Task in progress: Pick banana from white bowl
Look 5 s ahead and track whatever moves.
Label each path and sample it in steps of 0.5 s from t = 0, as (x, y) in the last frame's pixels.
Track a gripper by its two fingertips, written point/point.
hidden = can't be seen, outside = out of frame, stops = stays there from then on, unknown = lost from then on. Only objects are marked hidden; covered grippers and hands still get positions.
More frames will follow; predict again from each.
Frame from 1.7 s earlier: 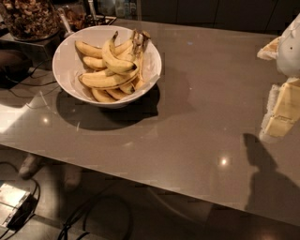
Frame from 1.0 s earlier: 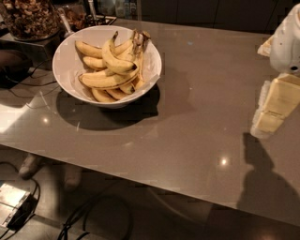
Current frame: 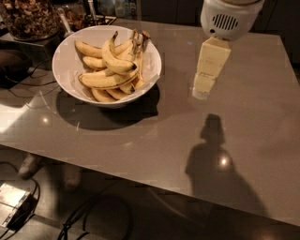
robot gripper with cream fingers: (200, 97)/(211, 29) (178, 93)/(189, 29) (157, 89)/(168, 29) (139, 87)/(149, 31) (125, 91)/(136, 36) (110, 94)/(122, 41) (107, 91)/(122, 40) (105, 84)/(124, 40) (107, 81)/(125, 45) (111, 78)/(126, 51) (114, 77)/(124, 56)

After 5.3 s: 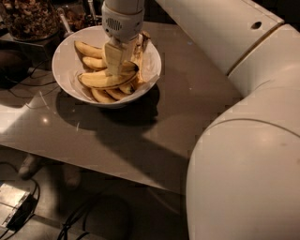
yellow banana: (115, 59) (115, 59) (113, 56) (115, 58) (118, 58) (122, 57) (127, 57) (138, 54) (141, 45) (144, 36) (157, 32)
robot gripper with cream fingers: (115, 76)/(123, 59) (116, 76)/(122, 59) (114, 73)/(120, 56) (114, 71)/(119, 56) (119, 69)/(121, 55) (126, 69)/(124, 55) (133, 68)/(131, 54) (142, 65)/(141, 50) (143, 58)/(144, 43) (145, 51)/(147, 35) (157, 48)/(160, 32)

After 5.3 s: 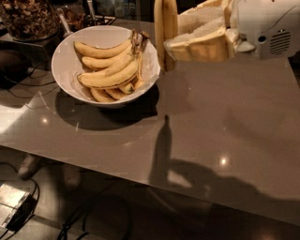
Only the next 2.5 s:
yellow banana: (165, 29) (198, 29) (216, 30) (226, 30) (235, 36) (243, 45)
robot gripper with cream fingers: (165, 45)/(169, 29) (196, 47)/(201, 29) (212, 48)/(219, 29) (222, 49)/(230, 29) (231, 55)/(239, 36) (238, 64)/(246, 45)

